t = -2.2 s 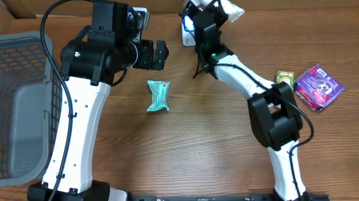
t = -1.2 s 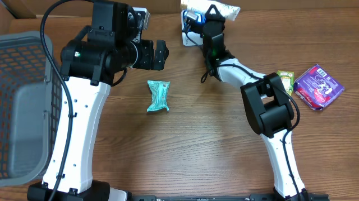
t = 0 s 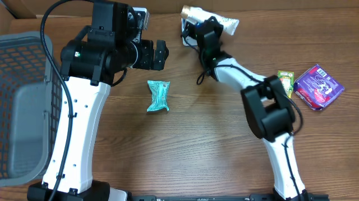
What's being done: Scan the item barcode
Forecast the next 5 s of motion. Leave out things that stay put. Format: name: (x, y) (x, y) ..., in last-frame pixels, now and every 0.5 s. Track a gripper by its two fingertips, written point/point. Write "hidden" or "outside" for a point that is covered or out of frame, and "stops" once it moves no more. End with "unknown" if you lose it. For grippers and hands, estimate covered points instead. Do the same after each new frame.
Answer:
white tube with gold cap: (211, 20) (214, 34) (240, 76) (270, 88) (280, 87) (283, 85) stops
teal packet: (159, 95) (159, 95) (159, 95) (159, 95) (159, 95) (159, 95) (159, 95) (159, 95) (159, 95) (166, 96) (183, 96)
green and yellow pouch: (284, 90) (284, 90) (284, 90) (287, 90) (297, 87) (300, 86) stops
purple package: (319, 87) (319, 87) (319, 87) (321, 87) (329, 88) stops
robot's right gripper: (214, 21)/(215, 19) (215, 42)/(216, 41) (239, 82)/(241, 82) (272, 90)/(274, 89) (275, 91)/(292, 89) (248, 55)/(272, 56) (195, 74)/(210, 77) (167, 91)/(182, 94) (160, 99)/(173, 103) (164, 107)/(165, 108) (194, 112)/(194, 112)

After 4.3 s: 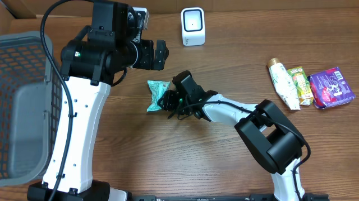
teal packet: (159, 95) (176, 96) (193, 96) (207, 97) (207, 97) (206, 97) (208, 96) (212, 93) (217, 82) (225, 56) (225, 26)
robot's right gripper: (160, 104)/(168, 106) (173, 113)/(174, 113) (213, 101)/(220, 97) (225, 76)/(241, 77) (216, 92)/(233, 92) (210, 96)/(223, 95) (206, 96)/(212, 95) (214, 99)/(214, 99) (225, 80)/(225, 80) (239, 57)/(239, 57) (237, 18)/(237, 18)

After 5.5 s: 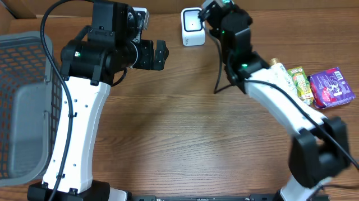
teal packet: (223, 1) (206, 7) (204, 19) (203, 20) (251, 18) (300, 16) (287, 55) (300, 79) (310, 87) stops
robot's right gripper: (227, 4)/(227, 4) (208, 9)/(208, 9) (202, 20)/(202, 20) (202, 20)/(202, 20) (209, 11)/(209, 11) (294, 28)/(294, 28) (287, 61)/(287, 61) (315, 71)/(328, 84) (299, 57)/(315, 70) (254, 97)/(283, 91) (266, 106)/(300, 99)

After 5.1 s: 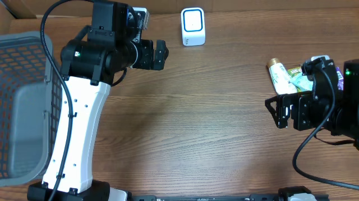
robot's left gripper: (133, 50)/(165, 53) (133, 50)/(165, 53) (133, 50)/(165, 53) (133, 50)/(165, 53) (133, 50)/(165, 53) (133, 50)/(165, 53) (130, 51)/(162, 55) (116, 72)/(147, 76) (116, 103)/(145, 107) (108, 110)/(139, 113) (106, 117)/(136, 119)
robot's right gripper: (267, 103)/(302, 96) (275, 87)/(313, 78) (270, 103)/(306, 95) (258, 116)/(289, 110) stops

